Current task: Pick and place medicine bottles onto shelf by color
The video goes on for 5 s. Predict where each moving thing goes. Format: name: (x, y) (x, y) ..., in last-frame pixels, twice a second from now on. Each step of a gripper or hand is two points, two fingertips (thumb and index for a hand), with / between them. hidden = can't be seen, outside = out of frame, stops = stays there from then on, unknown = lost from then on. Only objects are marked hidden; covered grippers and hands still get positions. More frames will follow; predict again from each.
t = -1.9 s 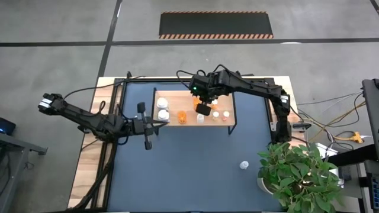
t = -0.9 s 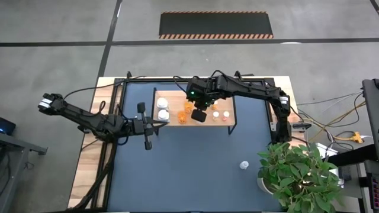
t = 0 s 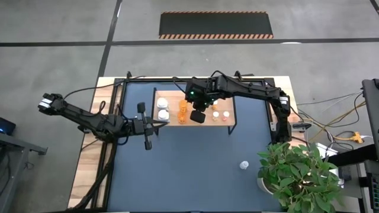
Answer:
robot's right gripper: (194, 107)/(194, 107) (188, 106)/(188, 106) (187, 105)/(187, 105) (192, 126)/(192, 126) (217, 169)/(217, 169) (240, 163)/(240, 163) (241, 166)/(246, 161) (242, 166)/(249, 160) (240, 168)/(247, 162) (242, 168)/(245, 165) (225, 181)/(227, 176)

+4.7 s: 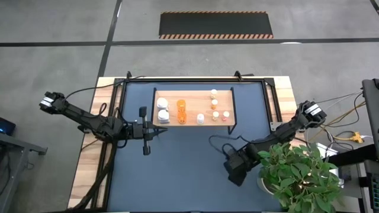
small white bottle: hidden (206, 157) (203, 137) (200, 112) (199, 104) (199, 106) hidden hidden hidden hidden hidden
pink ball: hidden (33, 128) (50, 122) (71, 113) (88, 108) hidden hidden hidden hidden hidden hidden
hand on the right: outside outside outside outside outside outside outside outside (84, 94)/(94, 95) (83, 98)/(91, 99) (78, 80)/(84, 82)
robot's right gripper: (240, 174)/(243, 170) (212, 169)/(212, 164) (201, 118)/(204, 113) (199, 99)/(202, 94) (201, 105)/(202, 100) (200, 106)/(202, 101) (200, 108)/(201, 101) (199, 105)/(201, 99) (199, 100)/(199, 99) (199, 102)/(199, 102) (199, 103)/(199, 103)

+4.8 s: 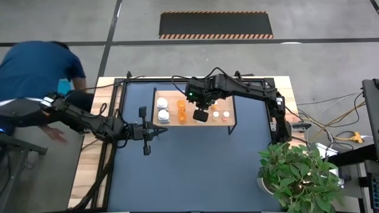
hand on the left: (63, 133)/(67, 141) (49, 94)/(49, 101) outside (48, 81)/(46, 89) outside outside outside outside outside outside outside
hand on the right: (83, 101)/(89, 102) (69, 49)/(76, 52) (47, 36)/(53, 38) outside outside outside outside outside outside outside outside
robot's left gripper: (168, 129)/(168, 129) (168, 129)/(168, 129) (168, 129)/(168, 129) (167, 131)/(167, 131) (153, 105)/(153, 105) (149, 99)/(149, 99) (160, 103)/(160, 103) (162, 100)/(162, 100) (164, 104)/(164, 104) stops
robot's right gripper: (199, 104)/(199, 104) (198, 105)/(198, 104) (209, 126)/(209, 126) (236, 137)/(236, 137) (243, 135)/(243, 135) (243, 135)/(243, 135) (243, 135)/(243, 135) (243, 135)/(243, 135) (243, 136)/(243, 135) (242, 138)/(242, 138) (241, 140)/(241, 140)

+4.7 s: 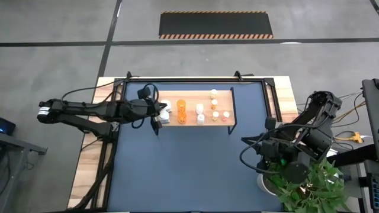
robot's left gripper: (167, 104)/(167, 104) (162, 103)/(162, 103) (162, 106)/(162, 106) (169, 128)/(169, 128) (171, 128)/(171, 128) (171, 127)/(171, 127) (170, 132)/(170, 132) (160, 122)/(160, 122) (154, 120)/(154, 120) (159, 125)/(159, 125) (165, 131)/(165, 131)
robot's right gripper: (241, 140)/(241, 140) (241, 140)/(241, 140) (241, 140)/(241, 140) (252, 115)/(252, 115) (253, 128)/(253, 128) (249, 122)/(249, 122) (253, 120)/(253, 120) (248, 128)/(248, 128) (247, 125)/(247, 125) (236, 124)/(236, 124) (240, 120)/(240, 120)

